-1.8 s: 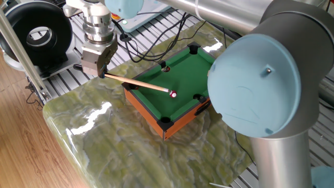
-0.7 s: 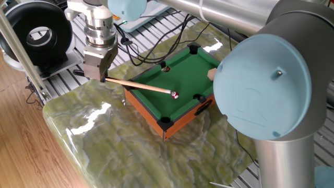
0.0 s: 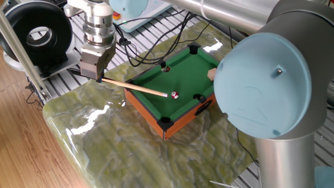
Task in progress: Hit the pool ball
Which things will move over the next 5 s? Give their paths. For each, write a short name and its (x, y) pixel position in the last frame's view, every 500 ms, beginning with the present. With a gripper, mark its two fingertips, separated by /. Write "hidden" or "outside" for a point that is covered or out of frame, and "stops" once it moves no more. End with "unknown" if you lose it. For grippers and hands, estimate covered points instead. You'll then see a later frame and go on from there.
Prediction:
wooden cue stick: (118, 83) (124, 82) (129, 82) (126, 81) (115, 74) (106, 69) (105, 67) (106, 67) stops
red and white pool ball: (175, 95) (177, 95) (181, 95) stops
gripper: (99, 79)/(100, 78) (105, 79)/(105, 78) (110, 79)/(111, 78) (105, 77)/(106, 76) (95, 70)/(96, 68) (86, 63)/(88, 62) (87, 61)/(88, 60) (88, 61)/(89, 60) (89, 61)/(90, 60) stops

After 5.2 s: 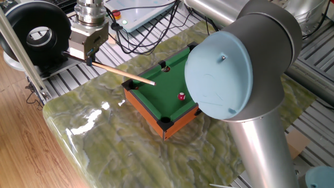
wooden cue stick: (109, 68) (112, 69) (121, 73) (127, 78) (127, 80) (126, 81) (127, 81) (124, 81) (123, 84) (120, 83) (115, 85)
gripper: (90, 63)/(91, 62) (92, 63)/(93, 62) (101, 67)/(102, 66) (109, 72)/(110, 71) (109, 74)/(109, 73) (107, 75)/(108, 74) (109, 76)/(110, 75) (105, 75)/(106, 74) (104, 78)/(105, 77) (102, 80)/(103, 79) (95, 82)/(96, 81)

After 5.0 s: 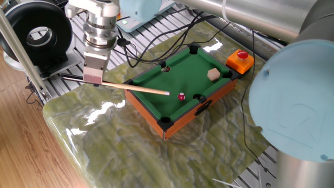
wooden cue stick: (115, 85) (119, 86) (123, 87) (122, 89) (122, 90) (122, 91) (121, 91) (123, 91) (118, 91) stops
gripper: (96, 83)/(96, 81) (100, 85)/(101, 83) (104, 86)/(104, 84) (102, 88)/(103, 86) (102, 89)/(103, 87) (103, 89)/(103, 88) (102, 89)/(103, 88) (103, 91)/(104, 89) (99, 90)/(99, 88) stops

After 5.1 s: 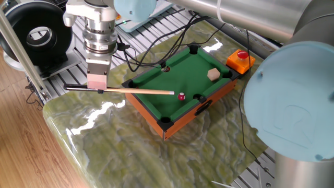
wooden cue stick: (119, 90) (119, 91) (122, 92) (121, 93) (118, 94) (116, 95) (112, 96) (115, 96) (118, 96) (120, 96) (120, 95)
gripper: (100, 90)/(100, 89) (99, 91)/(99, 89) (102, 92)/(103, 91) (104, 93)/(104, 91) (98, 93)/(99, 91) (96, 93)/(97, 92) (92, 92)/(93, 90) (92, 92)/(93, 91) (96, 93)/(96, 92) (100, 94)/(101, 93) (99, 92)/(99, 91)

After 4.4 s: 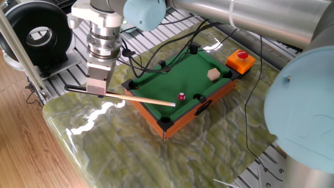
wooden cue stick: (120, 96) (120, 95) (121, 94) (121, 95) (123, 95) (125, 92) (120, 88) (117, 85) (120, 86) (121, 87) (120, 88)
gripper: (100, 94)/(100, 93) (99, 92)/(99, 91) (101, 93)/(101, 91) (100, 93)/(101, 91) (106, 92)/(106, 91) (106, 91)/(107, 90) (98, 85)/(98, 83) (97, 82)/(97, 81) (100, 84)/(101, 82) (102, 86)/(102, 84) (100, 87)/(101, 86)

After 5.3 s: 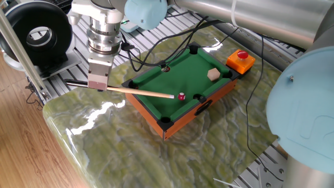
wooden cue stick: (119, 89) (121, 89) (127, 88) (137, 87) (122, 80) (126, 77) (135, 79) (136, 80) (135, 81) (133, 81) (132, 82)
red and white pool ball: (182, 96) (182, 96) (185, 96) (189, 95) stops
gripper: (99, 88)/(100, 86) (102, 88)/(102, 86) (112, 87)/(112, 85) (116, 86)/(117, 85) (103, 77)/(103, 76) (106, 73)/(107, 71) (117, 75)/(118, 73) (117, 75)/(118, 74) (111, 75)/(112, 74) (108, 77)/(109, 75) (112, 79)/(113, 77)

